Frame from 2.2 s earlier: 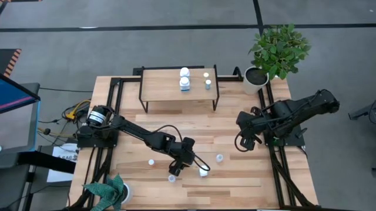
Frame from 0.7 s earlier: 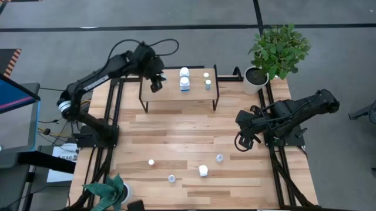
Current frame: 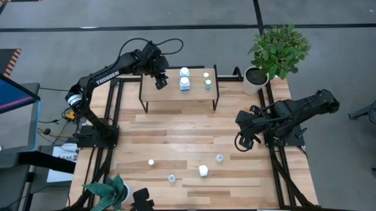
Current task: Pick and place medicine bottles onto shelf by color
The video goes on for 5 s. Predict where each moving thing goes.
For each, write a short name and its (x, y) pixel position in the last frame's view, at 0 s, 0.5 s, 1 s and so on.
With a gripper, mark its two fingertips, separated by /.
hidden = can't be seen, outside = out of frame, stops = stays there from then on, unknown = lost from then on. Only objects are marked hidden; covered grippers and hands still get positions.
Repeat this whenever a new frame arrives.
small translucent white bottle: (219, 158) (219, 158) (219, 158) (219, 158) (216, 156) hidden (183, 139) (178, 135) stops
large white bottle with blue label: (203, 171) (203, 171) (203, 171) (203, 171) (203, 171) (203, 171) (203, 171) (203, 171) (203, 171) (203, 171) (196, 161)
robot's left gripper: (165, 72)/(167, 77) (166, 67)/(169, 74) (164, 91)/(164, 99) (161, 107)/(159, 115) (160, 108)/(159, 115) (160, 108)/(159, 115) (160, 108)/(159, 115) (159, 108)/(158, 115) (159, 108)/(158, 115) (163, 107)/(161, 114) (165, 106)/(163, 113)
robot's right gripper: (238, 134)/(241, 126) (238, 134)/(241, 127) (234, 149)/(236, 141) (229, 163)/(231, 157) (219, 162)/(221, 158) (206, 151)/(207, 147) (193, 142)/(194, 138) (184, 138)/(185, 135) (208, 154)/(209, 150) (208, 188)/(210, 184) (199, 168)/(202, 165)

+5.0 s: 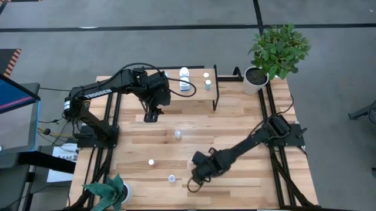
small translucent white bottle: (178, 135) (178, 135) (178, 135) (178, 135) (178, 135) (178, 135) hidden hidden hidden (167, 98) (165, 89)
large white bottle with blue label: (196, 161) (188, 155) (185, 153) stops
robot's left gripper: (165, 106)/(163, 113) (164, 106)/(163, 114) (164, 106)/(163, 114) (154, 108)/(153, 115) (151, 129)/(150, 136) (163, 134)/(162, 141) (174, 128)/(173, 138) (181, 129)/(180, 138) (179, 130)/(178, 134) (171, 103)/(171, 108) (164, 82)/(165, 86)
robot's right gripper: (199, 168)/(202, 165) (193, 155)/(196, 152) (197, 154)/(198, 150) (199, 151)/(200, 147) (209, 152)/(210, 148) (219, 159)/(220, 155) (222, 165)/(223, 160) stops

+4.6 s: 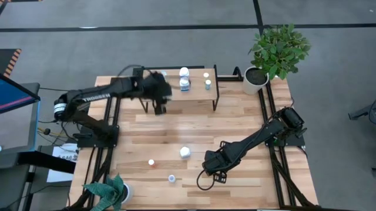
small translucent white bottle: (167, 98) (164, 87) stops
robot's left gripper: (170, 94)/(170, 99) (164, 82)/(165, 86) (166, 84)/(167, 88) (165, 82)/(168, 89) (166, 79)/(168, 87) (159, 94)/(160, 102) (138, 105)/(139, 114) (129, 108)/(130, 118) stops
robot's right gripper: (220, 166)/(221, 161) (220, 166)/(221, 161) (220, 166)/(221, 161) (220, 166)/(221, 162) (216, 168)/(217, 164) (203, 168)/(204, 162) (194, 156)/(195, 146) (185, 156)/(183, 146) (182, 156)/(180, 146) (185, 157)/(183, 145) (185, 158)/(182, 145)

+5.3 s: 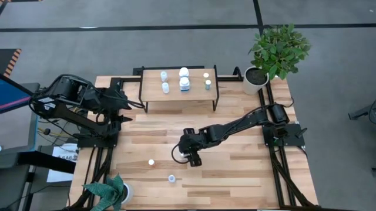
large white bottle with blue label: (184, 154) (184, 151) (185, 129) (185, 108) (185, 91) (184, 91) (184, 92) (185, 91) hidden hidden (185, 91)
robot's right gripper: (185, 158)/(183, 146) (184, 153)/(184, 145) (183, 133)/(184, 126) (184, 100)/(186, 94) (185, 93)/(187, 87) (183, 94)/(185, 86) (182, 94)/(185, 85) (180, 97)/(182, 87) (185, 111)/(185, 104) (187, 100)/(188, 96) (200, 114)/(200, 109)

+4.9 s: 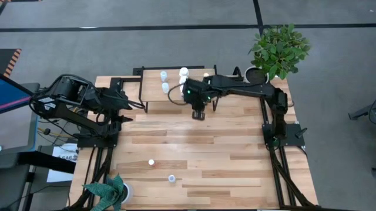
small translucent white bottle: (172, 179) (172, 179) (172, 179) hidden hidden hidden hidden hidden hidden (160, 88) (159, 86)
robot's left gripper: (132, 110)/(133, 119) (150, 128)/(148, 137) (168, 157)/(164, 166) (175, 169)/(171, 177) (175, 174)/(171, 183) (175, 176)/(171, 184) (172, 174)/(169, 178) (165, 145)/(163, 150) (162, 99)/(162, 104) (158, 85)/(158, 89) (159, 83)/(159, 87)
robot's right gripper: (193, 107)/(194, 103) (218, 135)/(218, 130) (231, 155)/(232, 150) (233, 163)/(233, 158) (232, 167)/(232, 162) (232, 167)/(232, 162) (232, 167)/(232, 162) (232, 167)/(232, 162) (230, 165)/(231, 160) (228, 161)/(229, 156) (228, 161)/(229, 156)

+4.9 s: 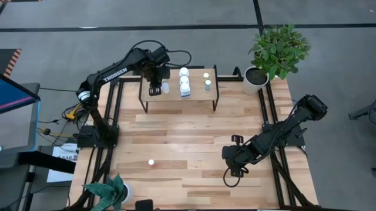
robot's left gripper: (159, 83)/(159, 87) (159, 81)/(159, 87) (156, 79)/(157, 86) (155, 112)/(155, 118) (142, 143)/(142, 147) (144, 158)/(144, 163) (151, 160)/(151, 165) (153, 161)/(153, 166) (155, 163)/(155, 167) (151, 163)/(151, 168) (149, 164)/(149, 167)

